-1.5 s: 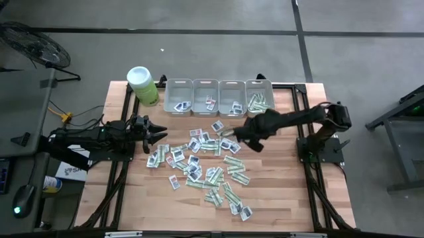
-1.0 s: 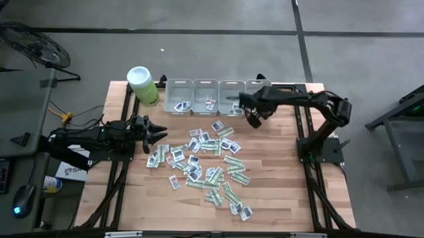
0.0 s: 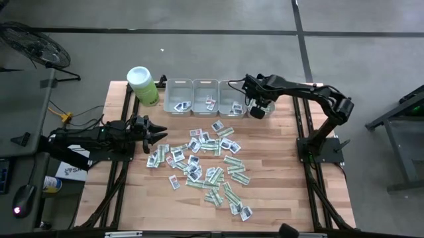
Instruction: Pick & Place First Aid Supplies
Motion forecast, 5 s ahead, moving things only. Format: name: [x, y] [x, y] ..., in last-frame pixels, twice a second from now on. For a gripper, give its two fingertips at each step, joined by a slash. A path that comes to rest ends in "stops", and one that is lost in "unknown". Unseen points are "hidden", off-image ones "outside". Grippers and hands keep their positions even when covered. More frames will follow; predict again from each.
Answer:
robot's right gripper: [263, 102]/[263, 102] [264, 106]/[268, 102] [250, 113]/[253, 109] [236, 132]/[239, 128] [239, 142]/[241, 137] [238, 149]/[236, 144] [238, 152]/[236, 147] [240, 152]/[237, 147] [239, 152]/[236, 147] [238, 151]/[237, 149] [237, 144]/[237, 144]

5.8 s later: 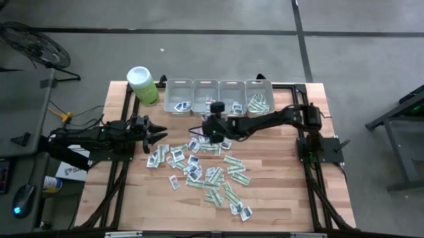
blue and white packet: [206, 117] [184, 110] [179, 104] [182, 102] [184, 104] stops
robot's right gripper: [208, 117]/[208, 117] [186, 115]/[186, 115] [181, 103]/[181, 103] [182, 103]/[182, 103] [182, 103]/[183, 101] [184, 107]/[185, 104] [198, 119]/[199, 115] [215, 135]/[215, 130] [221, 131]/[220, 127] [219, 130]/[218, 126] [219, 131]/[218, 129]

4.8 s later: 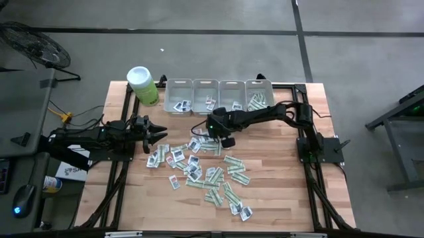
white packet with dark label: hidden hidden hidden [216, 120] [225, 108] hidden hidden hidden hidden hidden hidden
robot's right gripper: [219, 131]/[218, 128] [219, 129]/[219, 129] [214, 132]/[214, 132] [216, 123]/[216, 123] [229, 107]/[229, 107] [233, 106]/[233, 106] [232, 108]/[232, 106] [228, 114]/[230, 110] [227, 110]/[229, 106] [221, 131]/[222, 126] [229, 139]/[229, 134]

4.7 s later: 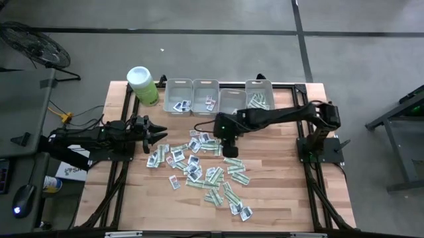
robot's right gripper: [220, 144]/[220, 139] [231, 133]/[232, 129] [232, 125]/[233, 121] [223, 133]/[221, 128] [219, 130]/[216, 126] [227, 135]/[224, 130] [229, 137]/[226, 134] [230, 138]/[227, 134] [232, 139]/[230, 137] [230, 138]/[230, 138] [229, 142]/[229, 142]

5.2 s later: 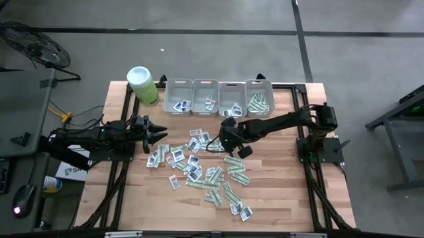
green bandage strip: hidden hidden hidden hidden hidden hidden [230, 115] [248, 103] [256, 100] stops
robot's right gripper: [230, 140]/[229, 139] [230, 141]/[227, 135] [232, 140]/[230, 136] [232, 139]/[232, 138] [232, 137]/[232, 137] [232, 141]/[232, 141] [231, 125]/[231, 125] [249, 105]/[249, 105] [260, 105]/[260, 105] [262, 108]/[262, 108] [260, 109]/[260, 103]

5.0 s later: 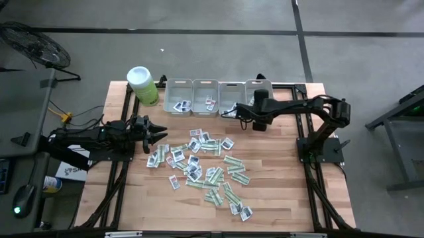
white packet with dark label: [227, 143] [227, 143] [227, 143] [227, 143] [227, 143] [227, 143] [227, 143] [228, 142] [226, 136] [224, 128] [228, 111]
robot's right gripper: [260, 109]/[260, 103] [251, 115]/[252, 107] [234, 137]/[234, 130] [232, 146]/[230, 139] [227, 150]/[226, 144] [227, 152]/[226, 145] [228, 148]/[227, 145] [229, 147]/[229, 147] [226, 143]/[226, 143] [225, 135]/[225, 135] [229, 117]/[229, 117]

